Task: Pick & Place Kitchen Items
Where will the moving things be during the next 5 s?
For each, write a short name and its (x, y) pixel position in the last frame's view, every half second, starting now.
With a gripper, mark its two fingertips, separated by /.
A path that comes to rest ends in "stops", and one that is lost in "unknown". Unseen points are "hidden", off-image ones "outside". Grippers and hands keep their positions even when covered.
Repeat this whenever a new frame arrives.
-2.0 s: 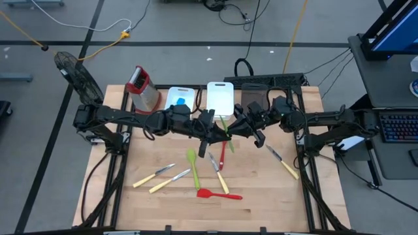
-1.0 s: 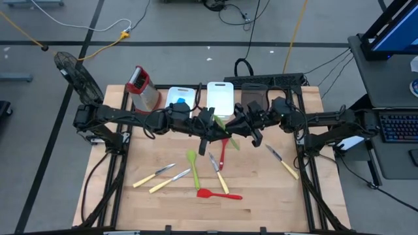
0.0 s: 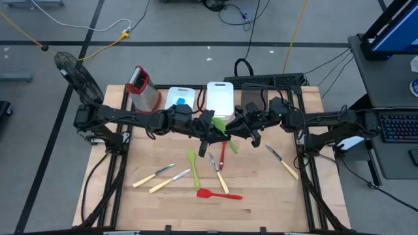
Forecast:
green silicone spoon: (223, 133) (221, 129) (199, 115) (185, 109) (182, 108) (181, 109) (180, 110) stops
robot's left gripper: (230, 139)/(230, 139) (226, 133)/(226, 133) (202, 118)/(202, 118) (186, 111)/(186, 111) (181, 112)/(181, 112) (177, 112)/(177, 112) (179, 113)/(179, 113) stops
robot's right gripper: (223, 129)/(222, 126) (232, 131)/(231, 129) (239, 130)/(238, 128) (239, 131)/(238, 128) (239, 131)/(238, 128) (239, 131)/(238, 128) (240, 132)/(239, 130) stops

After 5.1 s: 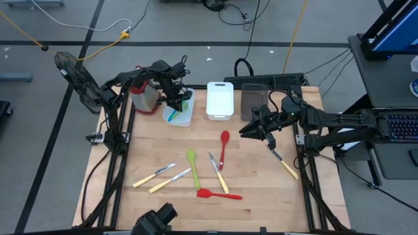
robot's left gripper: (180, 113)/(181, 113) (177, 113)/(183, 111) (174, 107)/(180, 108) (174, 113)/(179, 116) (190, 121)/(194, 126) (194, 126)/(198, 132) (187, 127)/(191, 133) (176, 135)/(179, 140) (166, 137)/(168, 143) (160, 141)/(160, 147) (158, 145)/(158, 151)
robot's right gripper: (240, 134)/(239, 132) (240, 134)/(239, 132) (240, 135)/(239, 132) (241, 136)/(240, 133) (241, 136)/(240, 133) (241, 137)/(240, 135) (244, 152)/(242, 148) (238, 164)/(237, 161) (228, 183)/(227, 179) (221, 195)/(220, 191) (234, 200)/(233, 196)

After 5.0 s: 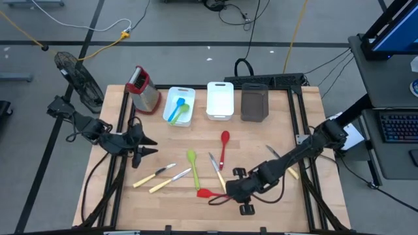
robot's left gripper: (158, 145)/(158, 151) (156, 153)/(156, 159) (158, 149)/(157, 156) (154, 142)/(154, 149) (151, 139)/(151, 146) (151, 140)/(150, 146) (150, 143)/(149, 150) stops
robot's right gripper: (234, 200)/(233, 196) (235, 200)/(235, 197) (234, 198)/(234, 194) (234, 201)/(234, 191) (236, 205)/(236, 194) (232, 204)/(232, 194) (239, 195)/(240, 189) (244, 196)/(244, 194) (245, 198)/(245, 197) (243, 201)/(243, 199) (241, 203)/(241, 201)

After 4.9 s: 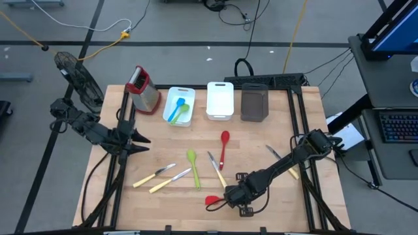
red silicone spatula: (225, 198) (222, 199) (216, 199) (210, 200) (207, 200) (207, 200) (207, 200) (208, 202) (208, 201) (209, 191) (208, 190)
robot's left gripper: (152, 143)/(150, 150) (152, 143)/(150, 150) (155, 144)/(153, 151) (159, 146)/(158, 153) (160, 146)/(159, 153) (161, 146)/(160, 153) (164, 149)/(163, 156) (165, 150)/(165, 157) stops
robot's right gripper: (242, 202)/(241, 201) (239, 203)/(239, 201) (223, 198)/(223, 198) (216, 181)/(216, 181) (216, 197)/(215, 192) (220, 203)/(215, 193) (221, 203)/(216, 193) (221, 194)/(220, 192) (221, 193)/(220, 192) (218, 189)/(218, 189) (217, 187)/(217, 187)

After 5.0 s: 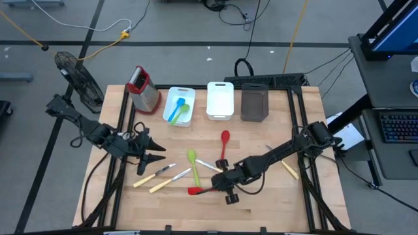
red silicone spatula: (208, 190) (208, 190) (208, 189) (208, 188) (208, 188) (216, 180) (197, 157) (192, 147) (187, 137) stops
robot's left gripper: (166, 151)/(166, 158) (166, 151)/(166, 158) (167, 151)/(166, 158) (167, 151)/(166, 158) (167, 151)/(166, 158) (167, 151)/(167, 158) (168, 151)/(167, 157) (184, 143)/(183, 157) (197, 141)/(196, 154) (204, 140)/(202, 150) (204, 143)/(204, 143)
robot's right gripper: (217, 187)/(217, 187) (210, 192)/(207, 185) (207, 195)/(205, 186) (207, 191)/(207, 187) (210, 191)/(210, 191) (210, 183)/(210, 183) (192, 157)/(192, 157) (184, 134)/(184, 134) (184, 133)/(184, 133) (184, 131)/(184, 130) (185, 129)/(185, 129)

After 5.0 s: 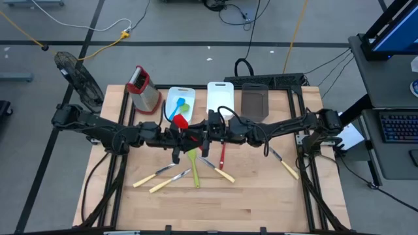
red silicone spatula: (187, 134) (186, 133) (179, 130) (178, 125) (182, 117) (186, 114) (188, 113) (189, 116) (193, 118) (192, 117) (188, 111)
robot's left gripper: (204, 143)/(204, 143) (201, 145)/(201, 145) (187, 143)/(187, 143) (183, 142)/(183, 142) (188, 128)/(188, 128) (200, 110)/(201, 110) (196, 123)/(196, 122) (197, 123)/(197, 123) (202, 125)/(203, 125) (202, 127)/(202, 127) (199, 122)/(199, 121)
robot's right gripper: (185, 129)/(185, 129) (185, 137)/(187, 130) (198, 145)/(200, 136) (210, 143)/(211, 135) (217, 147)/(218, 138) (226, 147)/(224, 138) (238, 144)/(237, 134) stops

